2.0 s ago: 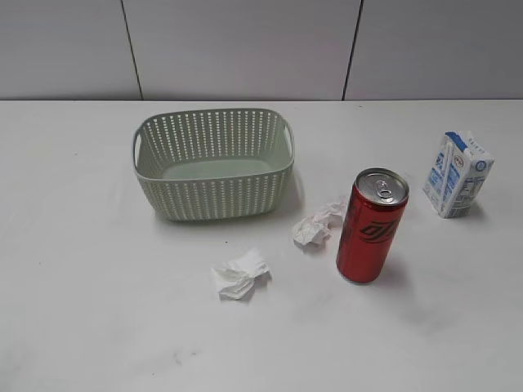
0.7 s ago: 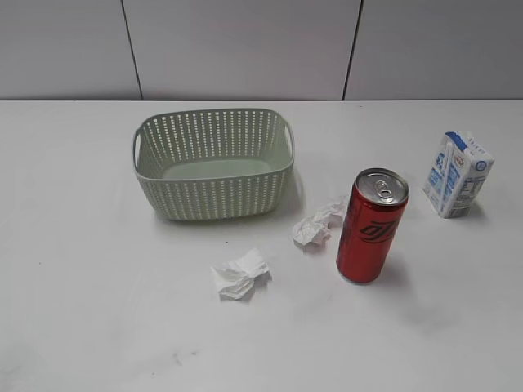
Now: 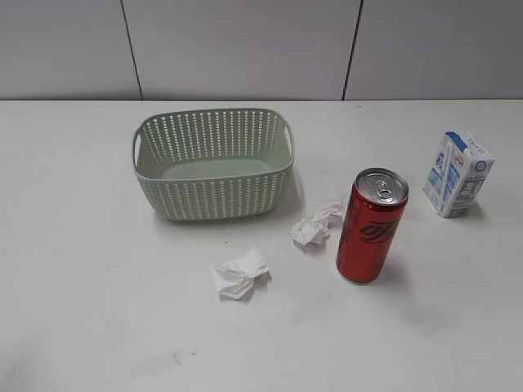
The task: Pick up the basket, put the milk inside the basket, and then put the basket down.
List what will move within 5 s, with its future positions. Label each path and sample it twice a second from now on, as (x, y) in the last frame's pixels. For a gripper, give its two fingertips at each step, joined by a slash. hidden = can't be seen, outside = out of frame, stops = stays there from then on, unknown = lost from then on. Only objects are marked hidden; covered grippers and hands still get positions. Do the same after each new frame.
green plastic basket: (213, 163) (213, 163) (213, 163) (213, 163) (213, 163) (213, 163) (215, 163) (218, 162) (213, 151) (200, 131) (198, 179)
robot's left gripper: outside outside outside/(27, 72) (51, 124)/(94, 124) (104, 128)/(144, 129) (122, 155)/(158, 154) (132, 172)/(165, 169) (148, 170)/(157, 169) (152, 170)/(152, 170) (120, 141)/(120, 141) (113, 181)/(113, 181)

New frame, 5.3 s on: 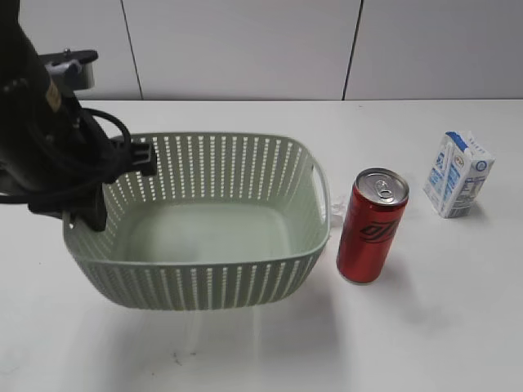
green plastic basket: (198, 220) (197, 263) (204, 261) (201, 264) (196, 274) (197, 274) (197, 273) (199, 269) (201, 265) (203, 261) (203, 261)
blue and white milk carton: (458, 174) (458, 174) (458, 174) (458, 174) (459, 174) (461, 178) (463, 181) (452, 150) (438, 109) (395, 85) (243, 202)
robot's left gripper: (100, 217)/(100, 217) (111, 269)/(111, 269) (109, 263)/(109, 263) (106, 266)/(106, 266) (99, 274)/(99, 274) (99, 275)/(99, 275) (100, 274)/(100, 274) (101, 263)/(101, 263) (104, 260)/(104, 260) (108, 262)/(108, 262) (109, 263)/(109, 263)
robot's right gripper: outside outside outside (503, 128)/outside (448, 137)/(492, 128) (426, 173)/(465, 164) (438, 175)/(459, 170) (481, 124)/(506, 119) outside (384, 59)/(410, 52) (216, 208)/(238, 184)

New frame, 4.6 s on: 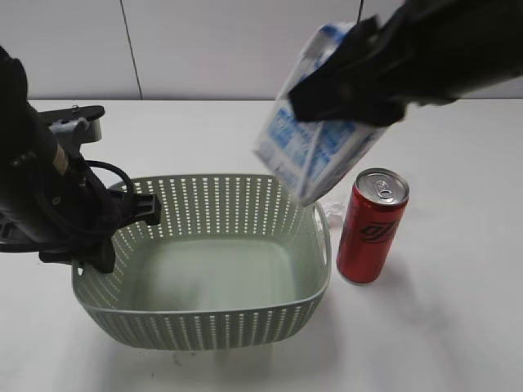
blue and white milk carton: (324, 114) (240, 209) (234, 228) (236, 239) (238, 247) (240, 246) (238, 244) (238, 243) (238, 243) (238, 243) (232, 237)
robot's right gripper: (307, 102)/(333, 91) (213, 224)/(233, 200) (211, 236)/(230, 212) (209, 233)/(247, 188) (311, 102)/(355, 81) (459, 108)/(507, 101) (508, 143)/outside outside outside outside outside

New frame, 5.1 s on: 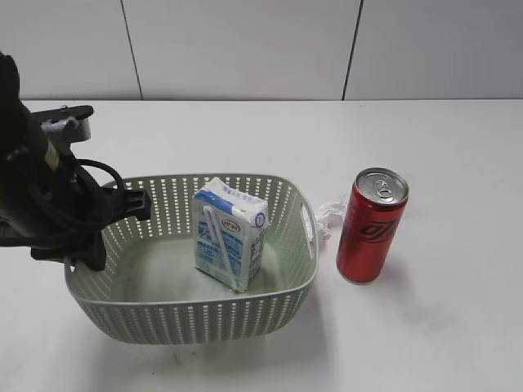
green plastic basket: (193, 258) (190, 155) (226, 142) (238, 166) stops
blue and white milk carton: (230, 234) (222, 136) (250, 126) (259, 151) stops
robot's left gripper: (100, 261)/(100, 261) (99, 158)/(99, 158) (159, 141)/(159, 141) (166, 164)/(176, 163) (125, 131)/(175, 127) outside/(57, 68) outside outside outside stops

